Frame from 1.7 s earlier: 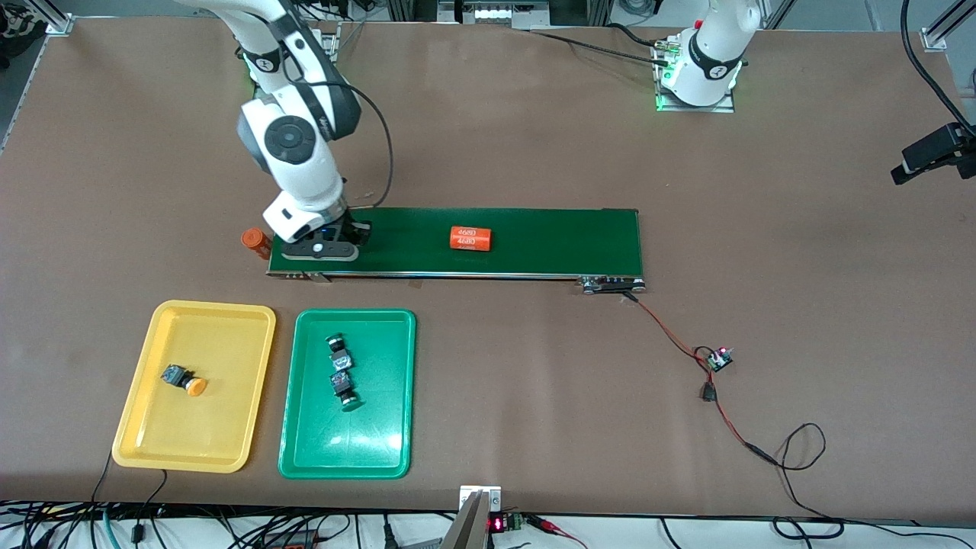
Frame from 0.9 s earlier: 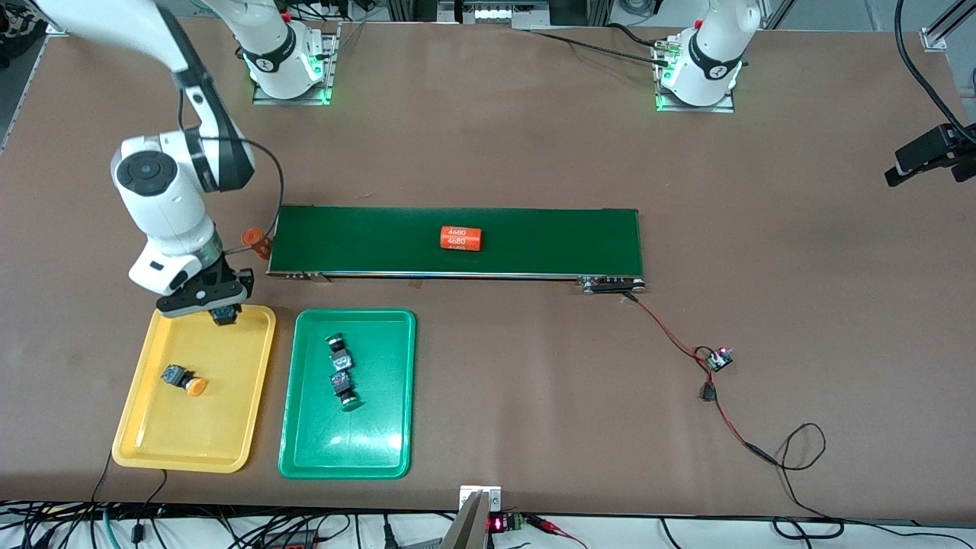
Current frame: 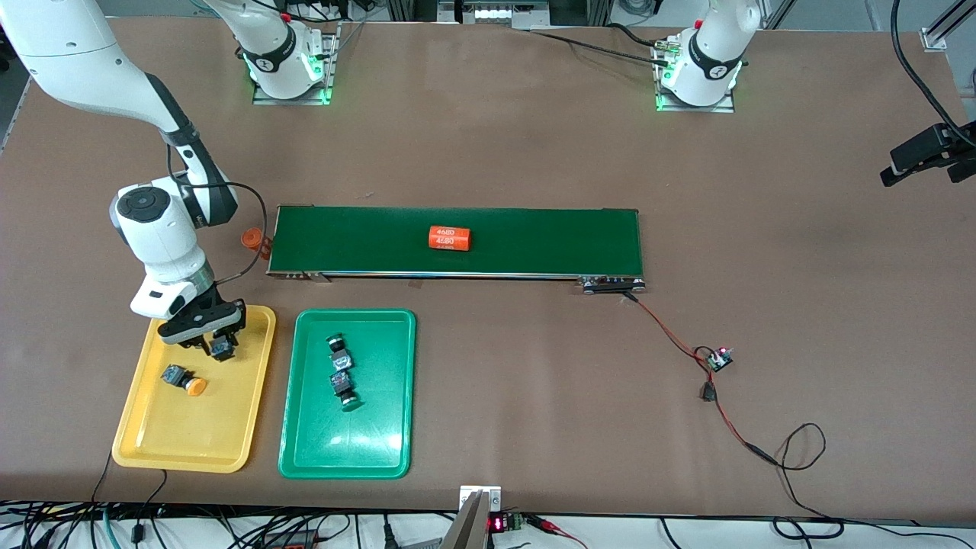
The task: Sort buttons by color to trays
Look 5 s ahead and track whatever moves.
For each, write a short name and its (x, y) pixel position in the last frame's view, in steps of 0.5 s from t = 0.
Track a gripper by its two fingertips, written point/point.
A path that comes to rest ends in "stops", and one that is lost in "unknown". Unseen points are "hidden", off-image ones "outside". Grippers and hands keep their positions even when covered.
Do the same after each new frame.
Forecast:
orange cylinder: (448, 238) (443, 238) (438, 238) (432, 238) (425, 238) (421, 238) (413, 238) (407, 238) (401, 238) (395, 238) (388, 237)
robot's right gripper: (209, 353)/(232, 344) (193, 355)/(239, 339) (186, 328)/(237, 320) (200, 270)/(252, 272) (167, 212)/(220, 221) (101, 177)/(159, 188) (64, 178)/(125, 185) (70, 175)/(132, 181) (76, 181)/(137, 186) (76, 181)/(137, 187) (75, 195)/(135, 200)

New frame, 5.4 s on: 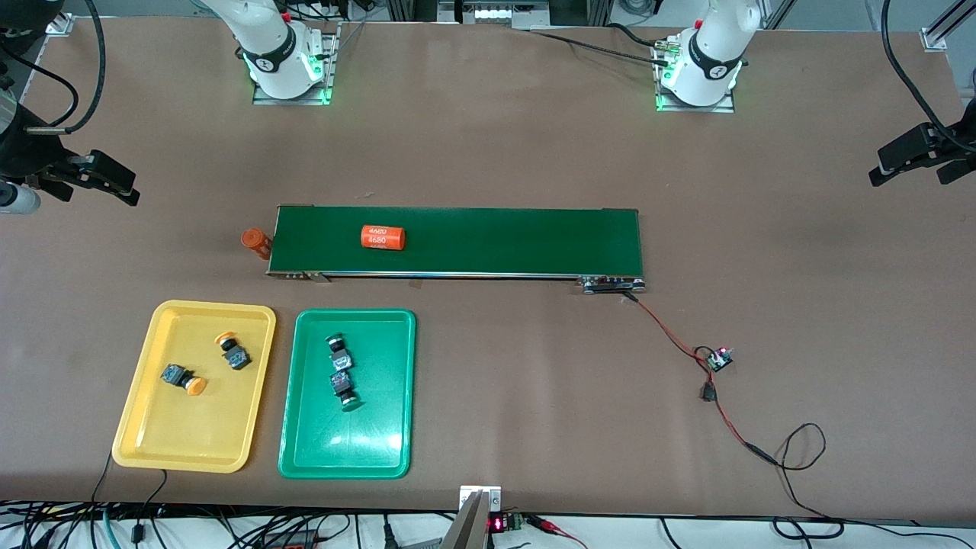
orange cylinder: (383, 236) (375, 236) (369, 236) (363, 236) (355, 236) (349, 236) (343, 236) (336, 236) (328, 236) (321, 236) (315, 236)
robot's left gripper: (873, 180)/(936, 179) (874, 200)/(937, 199) (859, 197)/(921, 196) (851, 191)/(913, 191) (851, 189)/(913, 189) (852, 189)/(914, 189) stops
robot's right gripper: (72, 196)/(133, 200) (65, 198)/(128, 201) (56, 201)/(120, 202) (61, 203)/(125, 204) (69, 204)/(132, 205) (78, 211)/(139, 211) (78, 212)/(140, 212) (82, 218)/(143, 218) stops

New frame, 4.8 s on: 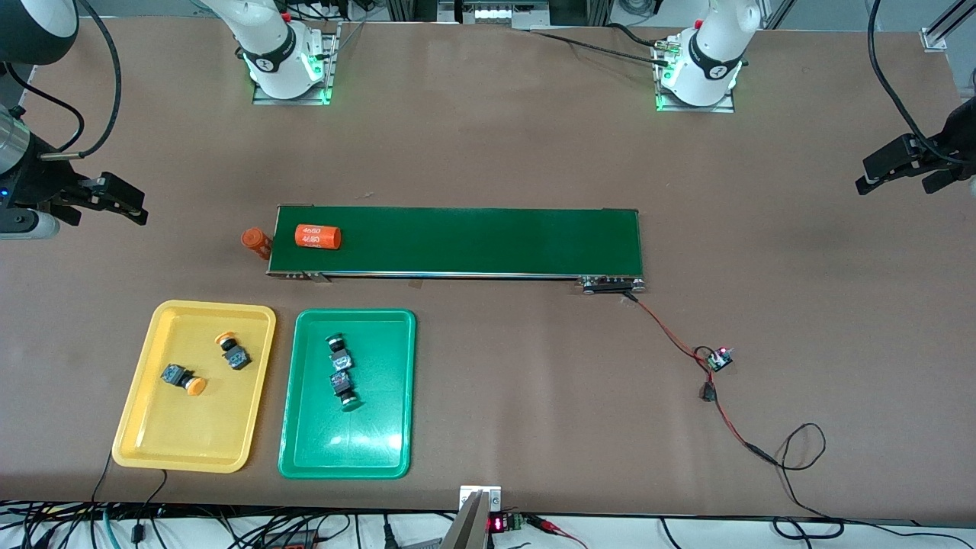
orange cylinder: (317, 236) (311, 236) (303, 236) (298, 236) (291, 236) (284, 236) (276, 235) (269, 236) (258, 241) (249, 245) (251, 244)
orange cylinder: (258, 244) (258, 244) (258, 244) (258, 244) (258, 244) (258, 244) (257, 244) (250, 245) (233, 246) stops

